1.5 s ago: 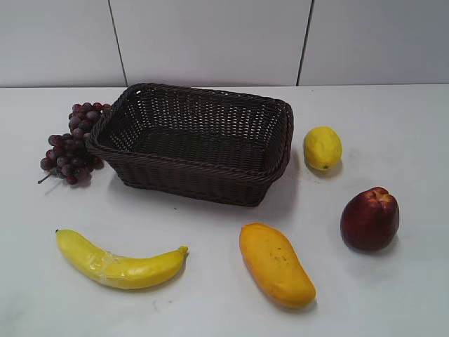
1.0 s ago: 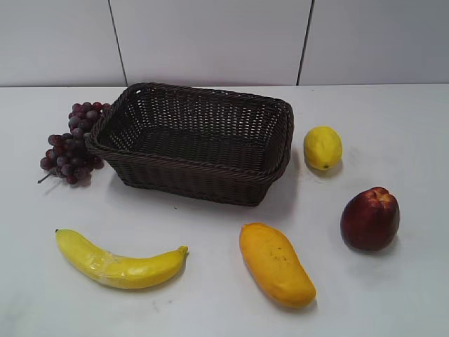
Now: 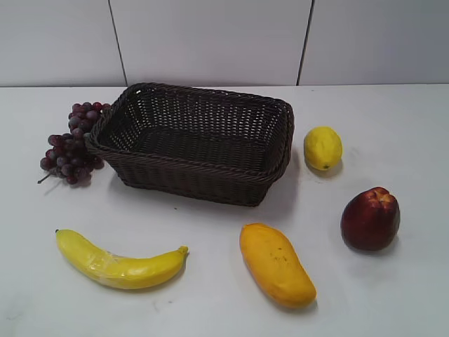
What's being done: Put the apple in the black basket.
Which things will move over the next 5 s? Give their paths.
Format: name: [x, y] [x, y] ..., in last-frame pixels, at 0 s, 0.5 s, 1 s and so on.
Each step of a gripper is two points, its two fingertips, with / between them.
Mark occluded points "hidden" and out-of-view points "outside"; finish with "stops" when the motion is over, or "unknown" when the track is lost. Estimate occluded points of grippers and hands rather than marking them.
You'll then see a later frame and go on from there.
dark red apple: [370, 219] [370, 219] [370, 219] [370, 219] [370, 219] [371, 213] [372, 155] [306, 65] [263, 98] [220, 135] [210, 143]
robot's right gripper: outside outside [424, 190]/outside [381, 195]/[423, 189] [365, 217]/[405, 213] [362, 223]/[399, 220] [374, 157]/[414, 153] [301, 56]/[341, 47] [217, 82]/[250, 71] [205, 136]/[234, 126] [198, 143]/[233, 132]

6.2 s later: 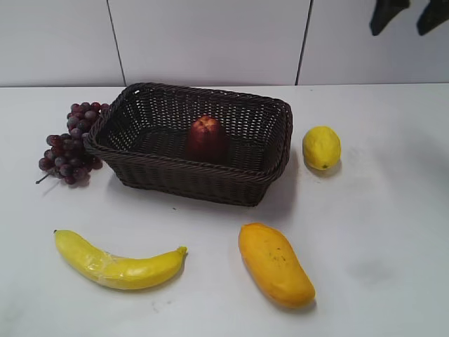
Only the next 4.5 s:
robot's right gripper: [377, 33]/[417, 33] outside outside outside outside stops

